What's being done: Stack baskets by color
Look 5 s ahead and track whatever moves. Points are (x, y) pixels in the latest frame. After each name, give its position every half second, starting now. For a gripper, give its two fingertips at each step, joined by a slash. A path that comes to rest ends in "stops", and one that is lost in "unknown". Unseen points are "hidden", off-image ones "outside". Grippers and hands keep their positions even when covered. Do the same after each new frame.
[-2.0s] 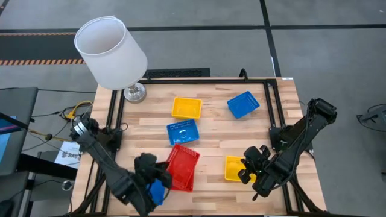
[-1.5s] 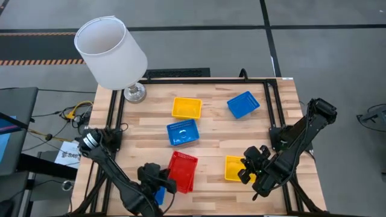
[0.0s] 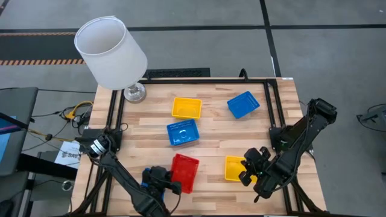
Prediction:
blue plastic basket: (153, 186) (153, 186) (153, 186) (153, 186) (153, 186) (153, 186) (152, 187) (153, 183) (160, 169) (167, 150) (171, 120)
robot's left gripper: (172, 171)/(172, 171) (172, 170)/(173, 171) (170, 168)/(175, 171) (166, 150)/(171, 154) (146, 166)/(155, 172) (137, 179)/(146, 183) (139, 180)/(146, 184) (142, 180)/(142, 180) (143, 167)/(143, 167) (159, 141)/(159, 141) (164, 108)/(164, 108)
robot's right gripper: (241, 162)/(241, 162) (241, 162)/(241, 162) (241, 162)/(241, 162) (240, 160)/(240, 159) (239, 161)/(241, 158) (239, 161)/(241, 158) (238, 162)/(241, 158) (238, 162)/(241, 158) (238, 161)/(241, 158) (238, 161)/(241, 158) (234, 153)/(237, 150)

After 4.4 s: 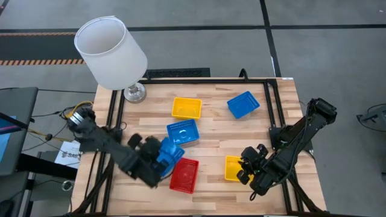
blue plastic basket: (166, 157) (170, 121) (174, 115) (179, 113) (180, 118) (181, 122) (183, 126) (183, 127) (183, 130) stops
robot's left gripper: (157, 147)/(157, 147) (162, 112)/(162, 112) (168, 104)/(168, 104) (175, 103)/(175, 103) (176, 110)/(176, 110) (182, 115)/(182, 115) (183, 116)/(183, 116) (183, 117)/(183, 117) stops
robot's right gripper: (238, 161)/(241, 158) (235, 155)/(238, 152) (230, 148)/(233, 145) (228, 150)/(231, 147) stops

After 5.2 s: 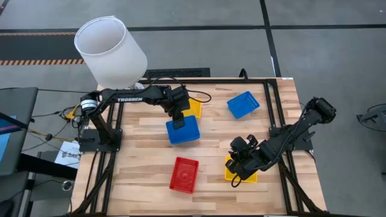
blue plastic basket: (243, 105) (243, 105) (243, 105) (243, 105) (243, 105) (243, 105) (243, 105) (243, 105) (243, 105) (238, 107) (231, 116)
robot's left gripper: (183, 119)/(183, 119) (182, 122)/(182, 122) (182, 123)/(183, 125) (181, 121)/(183, 127) (191, 83)/(188, 92) (173, 54)/(176, 63) (215, 75)/(218, 81) (216, 89)/(218, 95) (206, 83)/(207, 90) (189, 94)/(191, 101) (191, 101)/(194, 107)
robot's right gripper: (228, 152)/(231, 149) (229, 152)/(231, 149) (229, 153)/(231, 150) (229, 153)/(231, 150) (225, 152)/(227, 148) (227, 144)/(229, 141) (243, 142)/(246, 139) (248, 115)/(251, 113) (240, 106)/(246, 102) (230, 120)/(235, 114) (215, 141)/(216, 133)

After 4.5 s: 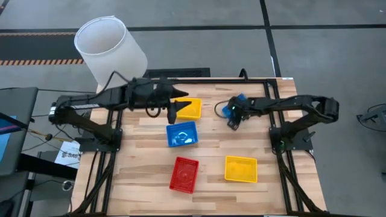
blue plastic basket: (238, 107) (231, 116) (225, 125) (224, 130) (223, 131) (227, 131) (214, 130) (186, 131) (182, 128) (180, 132) (182, 133)
robot's left gripper: (189, 94)/(191, 101) (191, 101)/(194, 107) (205, 106)/(209, 111) (215, 119)/(219, 124) (216, 123)/(217, 125) (221, 123)/(221, 123) (212, 110)/(212, 110) (180, 114)/(180, 114) (179, 117)/(179, 117) (177, 121)/(177, 121) (180, 123)/(180, 123)
robot's right gripper: (230, 120)/(235, 114) (215, 141)/(216, 133) (228, 145)/(231, 138) (230, 151)/(233, 143) (231, 152)/(234, 144) (230, 149)/(233, 141) stops

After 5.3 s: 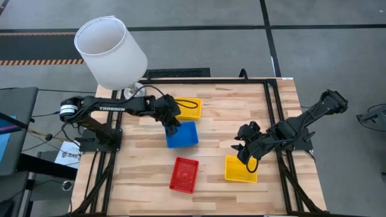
yellow plastic basket: (241, 169) (241, 169) (241, 169) (241, 169) (233, 166) (227, 163) (225, 162) (225, 162) (223, 162) (226, 148) (205, 122)
robot's left gripper: (180, 125)/(180, 125) (180, 121)/(181, 125) (185, 115)/(186, 122) (196, 120)/(197, 128) (201, 122)/(202, 130) (211, 129)/(212, 136) (215, 144)/(215, 150) (216, 148)/(217, 155) (215, 152)/(215, 153) (220, 138)/(220, 139) (195, 99)/(195, 99)
robot's right gripper: (231, 147)/(235, 140) (231, 147)/(235, 140) (241, 149)/(246, 144) (253, 170)/(259, 166) (252, 172)/(259, 169) (237, 147)/(243, 144) (244, 143)/(251, 139) (245, 145)/(252, 141) (245, 145)/(252, 141) (254, 141)/(261, 137) (260, 143)/(267, 140)

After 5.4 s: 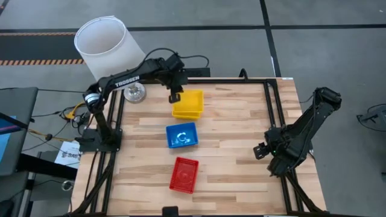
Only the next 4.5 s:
robot's left gripper: (183, 91)/(183, 91) (183, 96)/(183, 96) (181, 98)/(181, 99) (180, 89)/(180, 96) (172, 79)/(172, 87) (150, 119)/(145, 128) (153, 135)/(149, 142) (150, 134)/(146, 141) (149, 136)/(146, 143) (150, 139)/(147, 146)
robot's right gripper: (259, 143)/(267, 140) (259, 143)/(267, 140) (259, 143)/(267, 140) (258, 144)/(265, 141) (243, 136)/(249, 130) (243, 122)/(248, 113) (246, 129)/(246, 121) (243, 125)/(243, 117) (239, 122)/(240, 116) (238, 120)/(241, 114)

